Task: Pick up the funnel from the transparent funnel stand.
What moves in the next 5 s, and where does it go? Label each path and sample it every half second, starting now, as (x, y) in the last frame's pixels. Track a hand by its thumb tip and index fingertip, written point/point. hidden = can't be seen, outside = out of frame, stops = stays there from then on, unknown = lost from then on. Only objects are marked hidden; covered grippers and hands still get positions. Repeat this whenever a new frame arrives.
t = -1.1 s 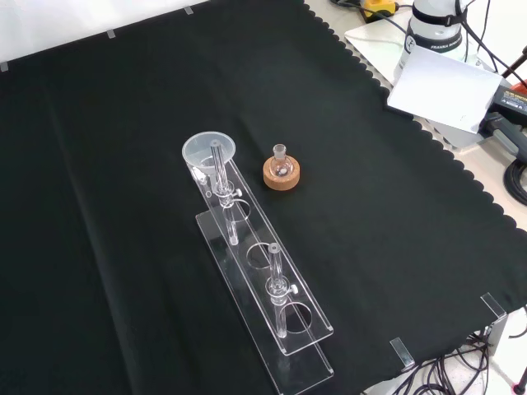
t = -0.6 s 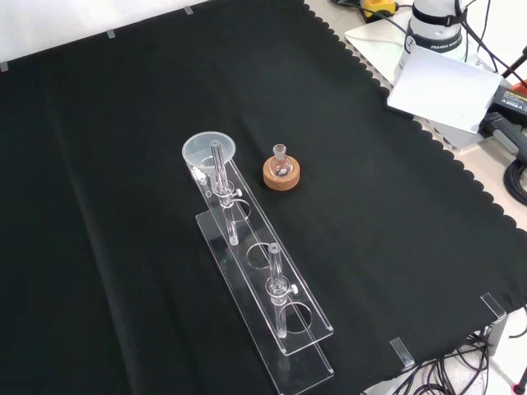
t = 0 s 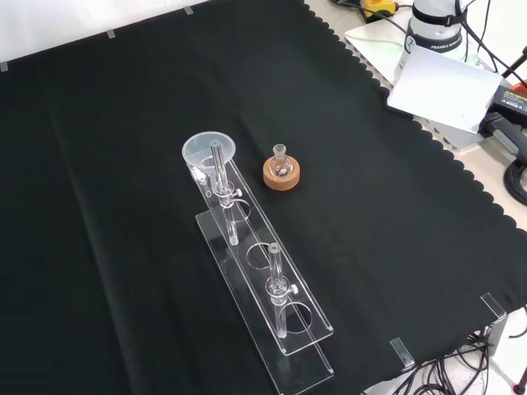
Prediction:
white five-fingered robot hand: outside outside outside (258, 48)/(181, 33) (254, 74)/(176, 62) (253, 96)/(171, 87) (258, 117)/(171, 111) (262, 137)/(174, 135) (262, 145)/(173, 147) (260, 150)/(174, 155) (259, 155)/(175, 163)

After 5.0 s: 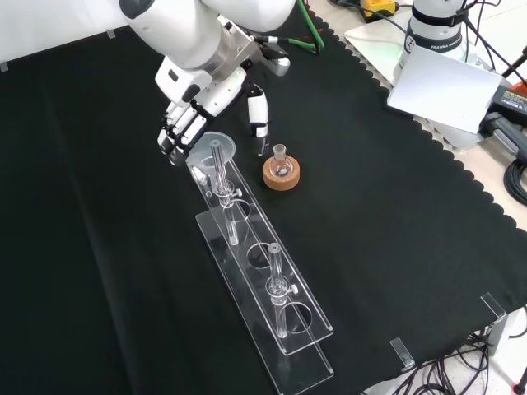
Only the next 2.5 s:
white five-fingered robot hand: (259, 155)/(175, 163) (257, 157)/(174, 165) (255, 160)/(173, 171) (250, 162)/(172, 174) (247, 162)/(172, 172) (246, 163)/(175, 169)

